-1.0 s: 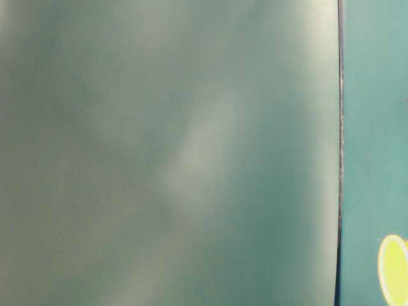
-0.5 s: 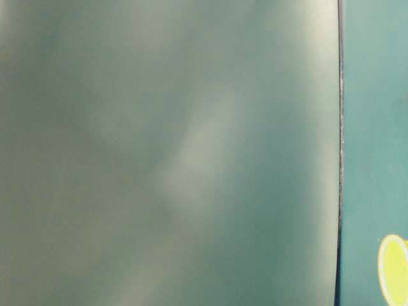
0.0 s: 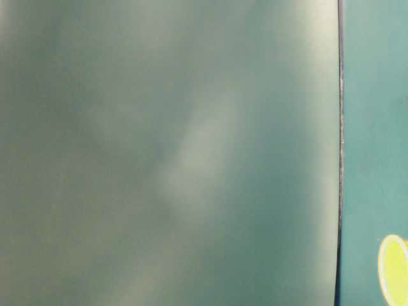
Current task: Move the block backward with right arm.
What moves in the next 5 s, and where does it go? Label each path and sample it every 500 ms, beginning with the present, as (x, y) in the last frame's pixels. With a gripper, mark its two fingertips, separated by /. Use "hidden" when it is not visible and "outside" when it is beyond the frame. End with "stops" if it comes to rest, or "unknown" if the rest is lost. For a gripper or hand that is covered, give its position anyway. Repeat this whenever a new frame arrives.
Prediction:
orange block: hidden hidden hidden hidden hidden hidden hidden (318, 81) (298, 85) (278, 89) (266, 92)
black robot gripper: outside outside (349, 18)/(334, 32) outside outside outside outside (318, 85)/(315, 86) (298, 90)/(295, 89) (279, 95)/(275, 92) (267, 98)/(264, 94)

